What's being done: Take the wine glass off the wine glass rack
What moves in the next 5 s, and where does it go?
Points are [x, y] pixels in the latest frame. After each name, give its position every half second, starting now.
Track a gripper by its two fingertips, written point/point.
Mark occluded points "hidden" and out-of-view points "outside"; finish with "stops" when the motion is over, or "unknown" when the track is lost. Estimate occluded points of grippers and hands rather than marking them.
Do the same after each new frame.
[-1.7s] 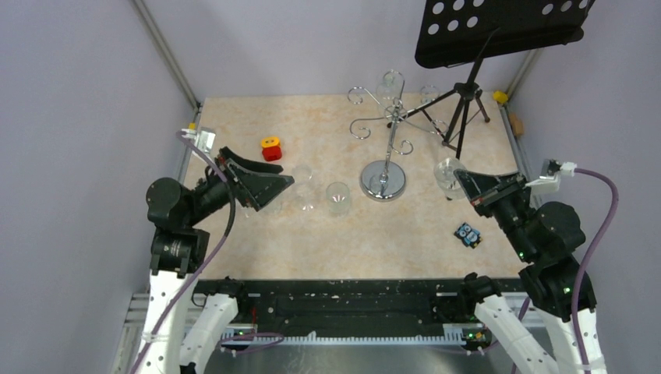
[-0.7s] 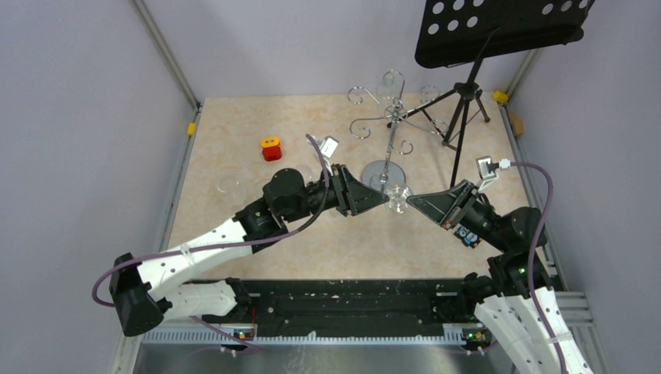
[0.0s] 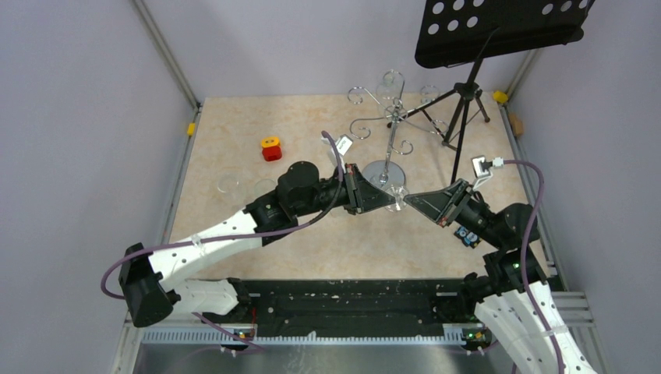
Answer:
clear wine glass: [401, 198] [400, 191] [402, 185] [405, 189] [406, 194] [408, 195] [414, 195] [408, 191] [401, 187] hidden hidden
robot's left gripper: [394, 199]/[394, 199] [384, 199]/[384, 199] [381, 187]/[381, 187] [376, 190]/[376, 190] [375, 193]/[375, 193] [378, 192]/[378, 193] [389, 185]/[381, 187] [326, 171]/[345, 173] [277, 173]/[305, 172] [268, 172]/[297, 170] [266, 172]/[294, 169]
robot's right gripper: [405, 196]/[405, 196] [420, 187]/[424, 185] [423, 197]/[417, 183] [429, 204]/[427, 199] [434, 210]/[431, 205] [436, 212]/[432, 206] [435, 216]/[435, 216] [422, 197]/[422, 197] [396, 203]/[396, 203] [373, 222]/[373, 221] [369, 222]/[369, 222]

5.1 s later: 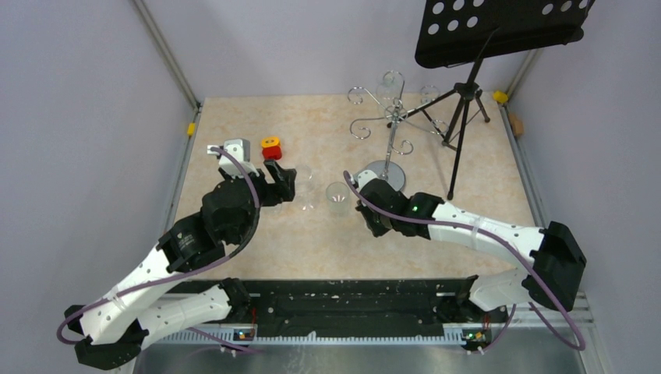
robot's left gripper: [266, 172]/[294, 169] [266, 172]/[294, 169] [265, 172]/[293, 169] [264, 172]/[292, 169] [265, 172]/[293, 169] [287, 122]/[311, 116] [330, 52]/[343, 43] [362, 68]/[368, 59] [379, 78]/[382, 72] [382, 76]/[382, 75] [382, 72]/[382, 72]
robot's right gripper: [370, 224]/[370, 224] [369, 220]/[369, 220] [365, 222]/[369, 218] [360, 213]/[372, 204] [370, 207]/[373, 203] [400, 171]/[413, 165] [416, 168]/[430, 165] [415, 174]/[428, 171] [411, 178]/[424, 176] stops

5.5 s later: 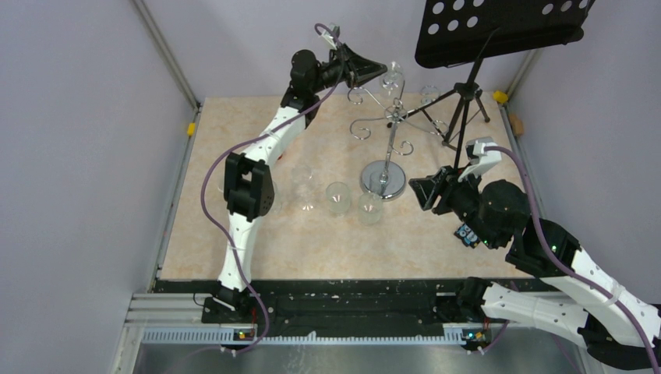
clear wine glass: [393, 81] [390, 82] [387, 86] [381, 89] [361, 83] [329, 83] [304, 97] [315, 131] [334, 159] [340, 165] [349, 167]
robot's left gripper: [385, 67]/[385, 67] [388, 68]/[388, 68] [386, 78]/[386, 78] [377, 80]/[377, 80] [354, 72]/[354, 72] [321, 68]/[321, 68] [290, 84]/[290, 84] [282, 116]/[282, 116] [320, 147]/[320, 147] stops
robot's right gripper: [411, 179]/[424, 177] [411, 180]/[424, 177] [410, 180]/[423, 178] [410, 180]/[423, 178] [403, 182]/[425, 177] [403, 180]/[423, 176] [386, 182]/[404, 176] [364, 182]/[376, 174] [358, 173]/[364, 167] [361, 178]/[361, 167] [363, 181]/[359, 171]

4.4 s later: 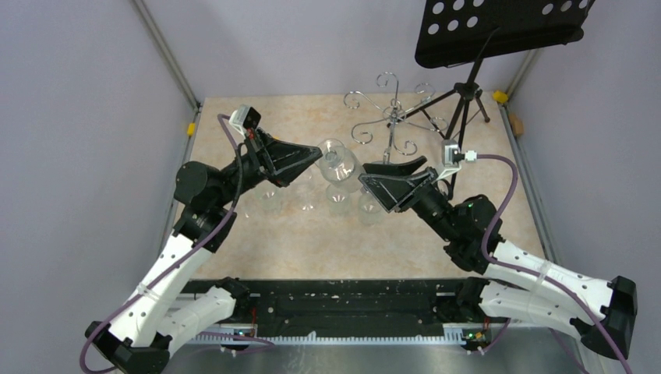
clear wine glass: [339, 164] [348, 167] [357, 169] [371, 167] [408, 163] [422, 178] hidden hidden hidden hidden [409, 218]
robot's left gripper: [320, 149]/[320, 149] [322, 149]/[322, 149] [318, 148]/[318, 148] [322, 148]/[318, 145] [326, 144]/[317, 140] [289, 139]/[312, 136] [268, 146]/[296, 143] [266, 145]/[296, 144] [263, 146]/[293, 144] stops
robot's right gripper: [362, 175]/[363, 166] [362, 179]/[361, 168] [373, 187]/[368, 179] [374, 192]/[373, 190] [404, 176]/[404, 175] [423, 183]/[424, 182] [407, 213]/[408, 212] [405, 221]/[406, 221] [403, 219]/[404, 218] [403, 223]/[405, 222] [397, 218]/[404, 215]

